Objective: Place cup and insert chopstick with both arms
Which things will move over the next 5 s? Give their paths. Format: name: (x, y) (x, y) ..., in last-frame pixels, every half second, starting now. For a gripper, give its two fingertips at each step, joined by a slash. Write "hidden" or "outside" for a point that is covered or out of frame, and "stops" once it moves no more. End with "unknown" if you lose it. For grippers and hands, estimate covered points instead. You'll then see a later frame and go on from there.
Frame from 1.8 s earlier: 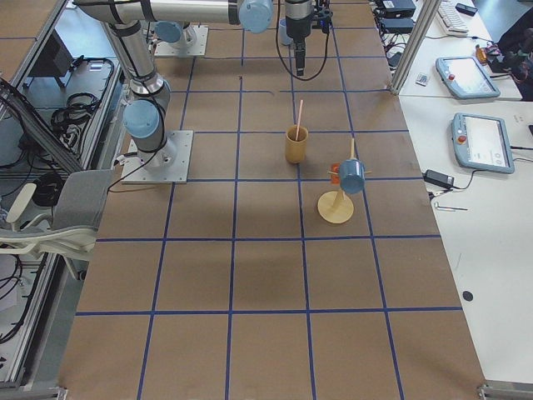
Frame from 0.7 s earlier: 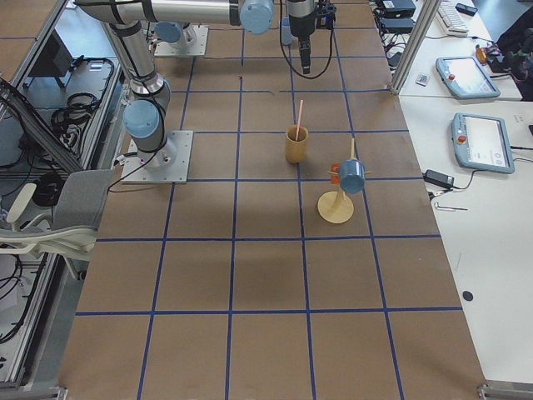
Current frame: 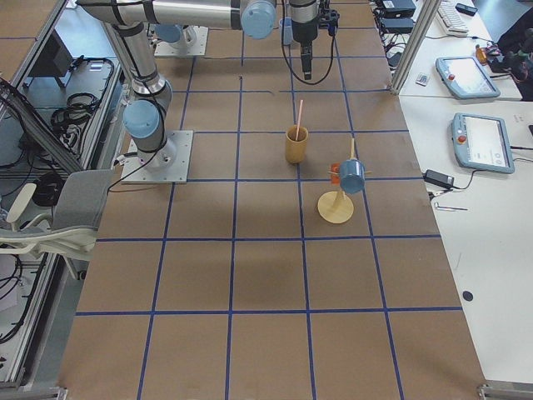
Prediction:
pink chopstick: (298, 127) (298, 127) (298, 127) (298, 127) (298, 127) (298, 127) (298, 127) (298, 127) (302, 126) (300, 117) (296, 106)
robot's left gripper: outside outside outside outside/(285, 2) (281, 10)/(281, 19) (279, 20)/(280, 25) (281, 22)/(281, 23) (284, 31)/(284, 32) (283, 56)/(283, 56) (288, 63)/(288, 63) (286, 68)/(287, 70)
robot's right gripper: (308, 62)/(308, 78) (312, 72)/(309, 89) (318, 77)/(306, 94) (323, 83)/(305, 99) (317, 95)/(297, 107) (312, 102)/(291, 111) (307, 103)/(288, 110) (303, 104)/(294, 107) (299, 104)/(298, 104) (295, 97)/(294, 98) (293, 83)/(292, 83)

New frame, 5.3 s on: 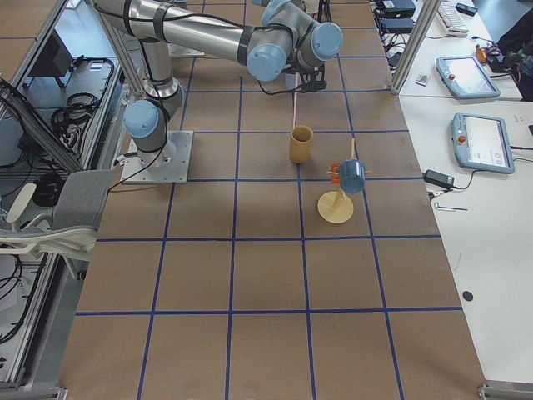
pink chopstick: (295, 100) (295, 81) (296, 63) (298, 51) (301, 40) (297, 45) (293, 53) (290, 59) (287, 63) stops
robot's left gripper: (285, 66)/(288, 71) (288, 41)/(292, 50) (294, 2)/(294, 11) outside/(294, 3) stops
robot's right gripper: (294, 71)/(293, 71) (293, 53)/(292, 54) (294, 31)/(293, 32) (303, 14)/(302, 14) (302, 7)/(301, 8) (297, 11)/(296, 12) (295, 16)/(294, 16) (295, 20)/(288, 21) (308, 17)/(287, 21) (315, 23)/(293, 29) (302, 42)/(285, 53)

